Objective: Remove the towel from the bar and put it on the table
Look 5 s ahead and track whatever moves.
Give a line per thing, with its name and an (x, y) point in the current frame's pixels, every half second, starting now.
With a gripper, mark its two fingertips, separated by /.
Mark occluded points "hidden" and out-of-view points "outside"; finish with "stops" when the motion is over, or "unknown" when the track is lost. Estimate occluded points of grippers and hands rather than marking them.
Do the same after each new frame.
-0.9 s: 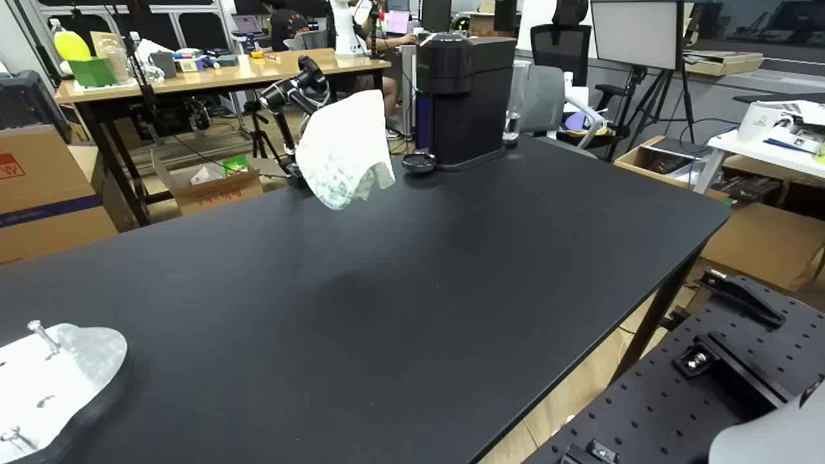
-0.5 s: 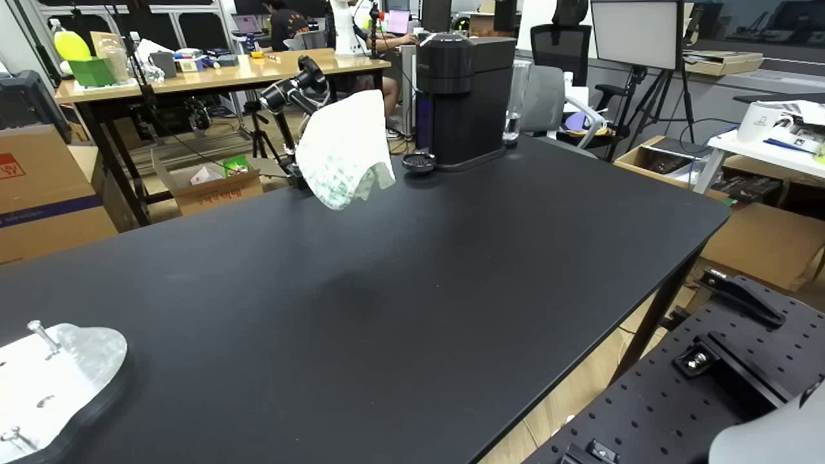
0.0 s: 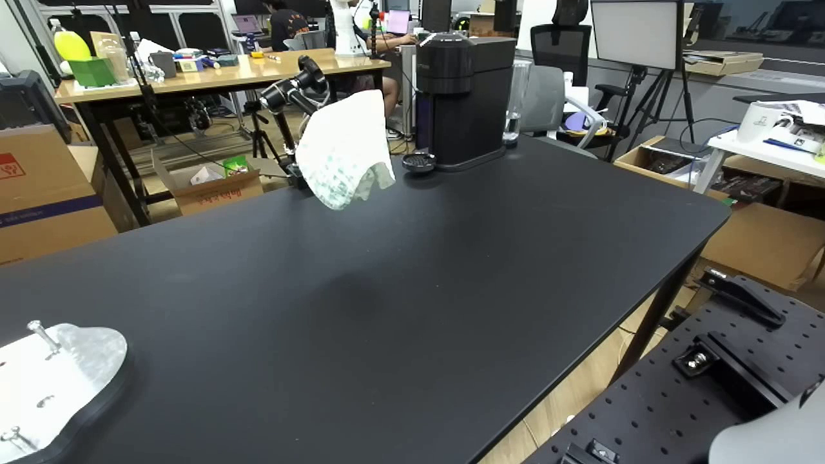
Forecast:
white towel with green pattern: (346, 148) (346, 148) (346, 148) (346, 148) (346, 148) (347, 148) (348, 147) (366, 117) (477, 133) (491, 166) (490, 201)
black robot gripper: outside outside (394, 103)/(443, 93) (380, 103)/(424, 93) (365, 103)/(398, 95) (373, 104)/(394, 99) (382, 106)/(390, 103) (416, 66)/(424, 64) (482, 68)/(491, 66) (492, 95)/(509, 92) (494, 127)/(520, 121)

